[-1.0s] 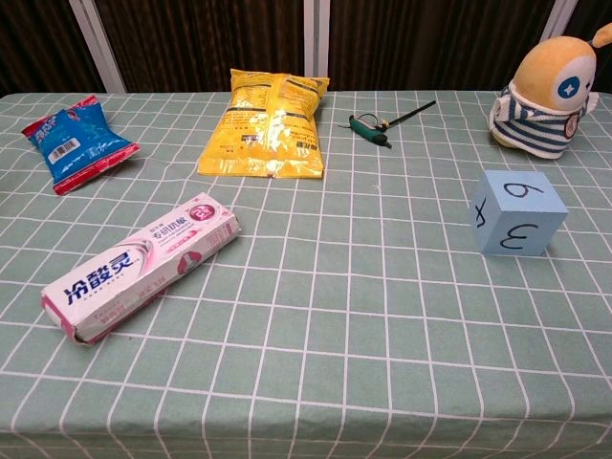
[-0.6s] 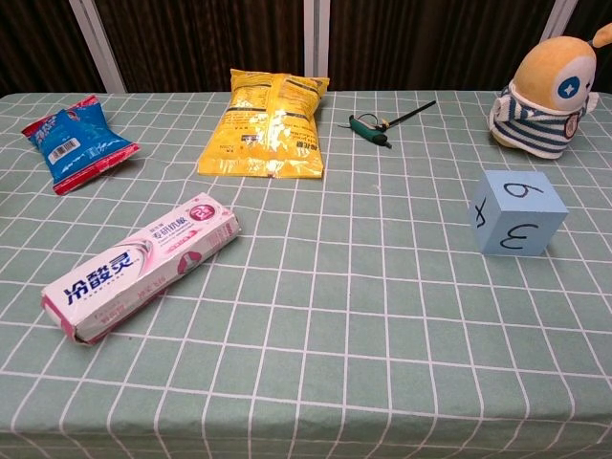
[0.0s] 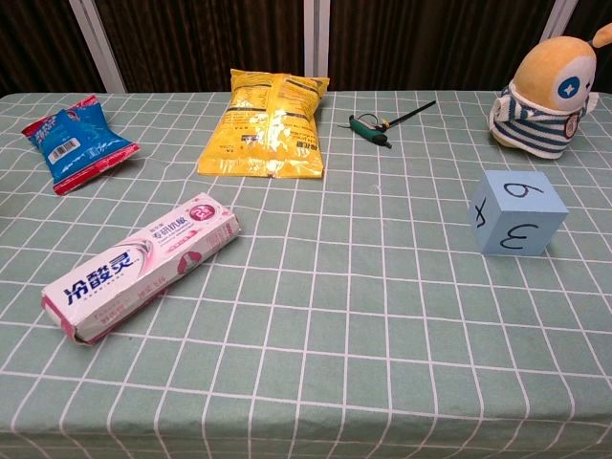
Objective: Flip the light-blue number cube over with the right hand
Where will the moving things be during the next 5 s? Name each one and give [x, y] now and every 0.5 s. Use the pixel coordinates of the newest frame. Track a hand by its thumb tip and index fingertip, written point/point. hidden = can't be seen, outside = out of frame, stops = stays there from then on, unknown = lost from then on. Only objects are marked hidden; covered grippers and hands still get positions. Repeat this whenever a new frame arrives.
light-blue number cube: [516, 212] [516, 212] [516, 212] [516, 212] [506, 212] [485, 210] [470, 207] [438, 203] [438, 203] [438, 203] [469, 203]
right robot hand: outside outside [610, 239]/[574, 178] [610, 237]/[549, 176] [607, 232]/[523, 171] [586, 218]/[490, 165] [561, 211]/[461, 164] [520, 198]/[416, 167] [509, 192]/[405, 162] [491, 211]/[394, 186] [538, 217]/[430, 191]

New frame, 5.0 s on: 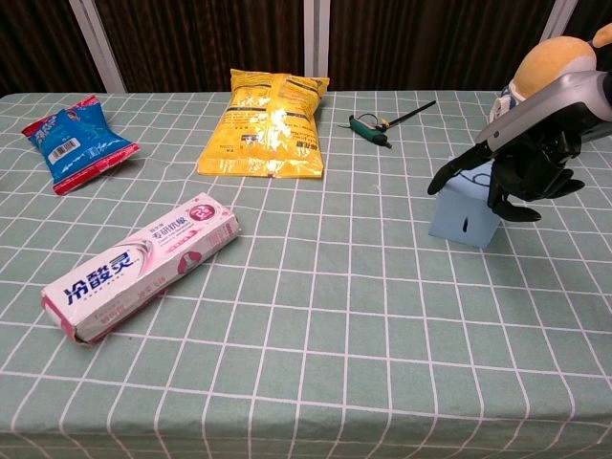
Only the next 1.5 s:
light-blue number cube: [469, 203] [502, 206] [516, 208] [519, 208]
right robot hand: [538, 217]/[430, 191] [588, 232]/[468, 209] [610, 228]/[495, 207] [610, 192]/[514, 153]

